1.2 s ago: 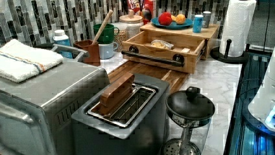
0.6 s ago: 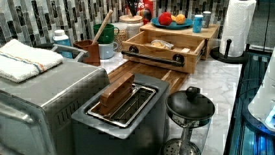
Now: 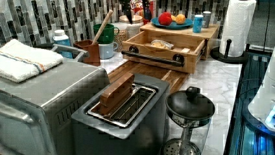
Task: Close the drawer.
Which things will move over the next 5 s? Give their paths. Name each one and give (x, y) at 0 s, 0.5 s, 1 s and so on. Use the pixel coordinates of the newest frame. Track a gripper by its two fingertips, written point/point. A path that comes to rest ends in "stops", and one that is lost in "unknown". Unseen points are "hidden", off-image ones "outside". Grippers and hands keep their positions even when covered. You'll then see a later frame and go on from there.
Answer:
wooden drawer with black handle: (164, 50) (164, 50) (164, 50) (164, 50) (164, 50) (164, 50) (164, 50) (166, 48) (170, 45) (176, 39) (178, 37)
black robot gripper: (131, 24)/(144, 19) (124, 32)/(141, 25) (121, 41)/(130, 33) (127, 56)/(131, 48) (138, 70)/(139, 62) (147, 74)/(146, 68) (144, 68)/(144, 66) (147, 64)/(148, 62) (151, 60)/(151, 58) (156, 53)/(157, 52) (159, 50)/(159, 49)

